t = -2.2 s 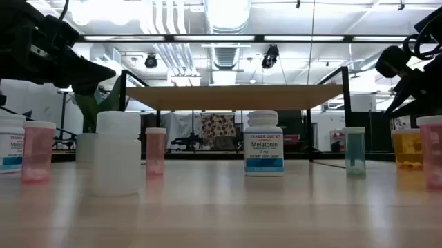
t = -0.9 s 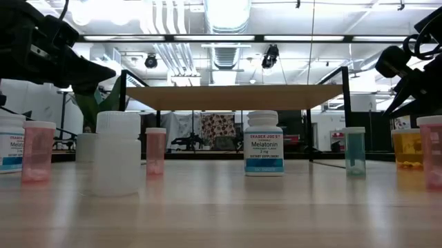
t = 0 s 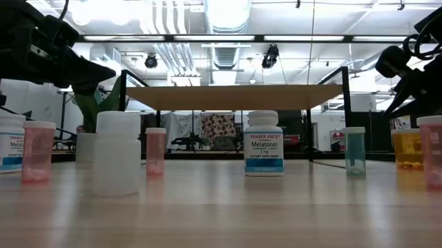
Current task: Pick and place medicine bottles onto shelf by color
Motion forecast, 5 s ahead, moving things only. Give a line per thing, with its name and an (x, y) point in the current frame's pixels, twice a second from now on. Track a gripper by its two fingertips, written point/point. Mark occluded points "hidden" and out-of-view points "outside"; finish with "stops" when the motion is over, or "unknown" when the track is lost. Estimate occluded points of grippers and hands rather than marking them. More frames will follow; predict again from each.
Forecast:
robot's left gripper: (113, 80)/(113, 80) (113, 80)/(113, 80) (113, 80)/(113, 80) (115, 68)/(115, 68) outside outside outside outside outside outside outside
robot's right gripper: (391, 127)/(391, 127) (391, 127)/(391, 127) (391, 127)/(391, 127) (385, 126)/(384, 126) (384, 126)/(384, 126) (344, 41)/(344, 41) (344, 21)/(344, 21) (345, 18)/(345, 18) (346, 15)/(346, 15) (347, 25)/(347, 25) (353, 12)/(353, 12)

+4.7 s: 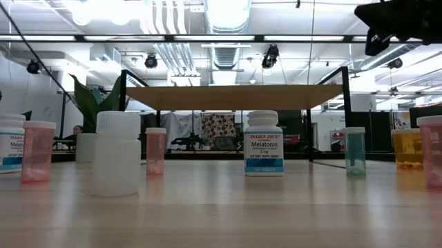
white melatonin bottle: (263, 143) (263, 143) (263, 143) (263, 143) (263, 143) (264, 143) (265, 143) (265, 142) (260, 153) (256, 161) (256, 161)
robot's left gripper: outside outside outside (270, 91)/(281, 86) (259, 105)/(274, 102) (260, 111)/(274, 108) (260, 112)/(272, 110) (260, 114)/(270, 111) (259, 96)/(267, 91) (233, 113)/(250, 102) (255, 131)/(272, 126)
robot's right gripper: (348, 23)/(348, 23) (353, 11)/(353, 11) (354, 7)/(354, 7) (353, 11)/(353, 11) (353, 18)/(353, 18) (353, 18)/(353, 19) (353, 18)/(353, 19) (353, 19)/(353, 19) (353, 20)/(353, 20) (353, 23)/(353, 23) (353, 29)/(353, 29)

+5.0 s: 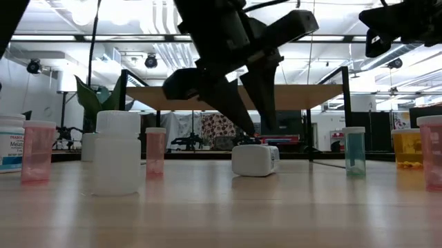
white melatonin bottle: (256, 161) (256, 161) (256, 160) (257, 159) (270, 123) (267, 56) (236, 10) (223, 7) (211, 4) (204, 1) (205, 0)
robot's left gripper: (255, 131)/(272, 126) (237, 134)/(271, 127) (241, 148)/(277, 140) (234, 166)/(270, 161) (240, 159)/(265, 155) (243, 26)/(253, 37) (204, 16)/(212, 27) outside outside/(207, 2) (193, 6)/(204, 12) (192, 7)/(205, 12)
robot's right gripper: (353, 29)/(353, 29) (353, 29)/(353, 29) (353, 29)/(353, 29) (353, 30)/(353, 30) (353, 30)/(353, 30) (354, 10)/(354, 10) outside outside outside outside outside

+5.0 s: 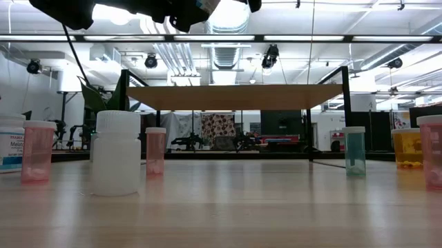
white melatonin bottle: (205, 0) (210, 23) (216, 45) (221, 68) (220, 82) stops
robot's left gripper: (192, 7)/(205, 12) (191, 1)/(208, 8) outside outside outside outside outside outside (216, 78)/(217, 78) (216, 79)/(216, 79) (219, 76)/(219, 76)
robot's right gripper: outside outside/(226, 4) (234, 37)/(231, 41) (219, 61)/(216, 64) (218, 74)/(215, 78) (218, 73)/(215, 78) (222, 56)/(220, 61) outside outside outside outside

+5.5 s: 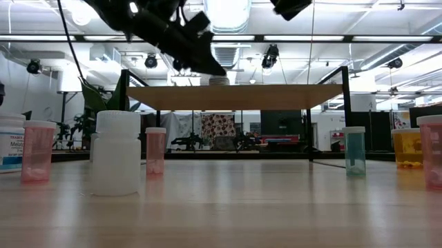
robot's left gripper: (224, 70)/(224, 70) (201, 13)/(201, 13) (196, 8)/(196, 8) (196, 8)/(196, 8) (195, 10)/(195, 10) (195, 10)/(195, 10) outside (24, 64)/(24, 64) (39, 96)/(46, 90) (35, 124)/(46, 120) (39, 131)/(46, 129)
robot's right gripper: (272, 9)/(272, 9) (234, 43)/(234, 43) (215, 70)/(215, 70) (222, 75)/(222, 75) (223, 77)/(223, 77) (225, 72)/(225, 72) (251, 32)/(251, 32) (278, 9)/(278, 9) (279, 17)/(279, 17) stops

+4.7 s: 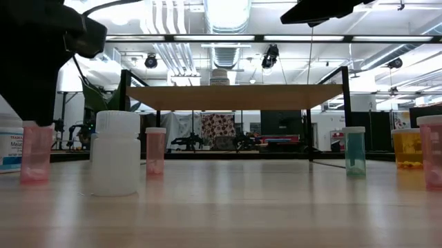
pink pill bottle with white cap: (37, 152) (37, 152) (71, 78) (147, 28) (178, 52) (172, 73) (170, 78) stops
robot's left gripper: (35, 128)/(44, 125) (39, 132)/(44, 131) (58, 89)/(61, 82) outside (174, 59)/(176, 56) (170, 67)/(172, 64) (169, 72)/(172, 69) (169, 75)/(172, 72) (172, 63)/(175, 59) (173, 33)/(176, 25) (114, 25)/(118, 14)
robot's right gripper: (280, 17)/(280, 17) (280, 18)/(280, 18) (281, 21)/(281, 21) (281, 20)/(281, 20) (281, 21)/(281, 21) (281, 21)/(281, 21) (281, 22)/(281, 22) (281, 22)/(281, 22) (281, 22)/(281, 22) (281, 23)/(281, 23) (287, 27)/(286, 27)

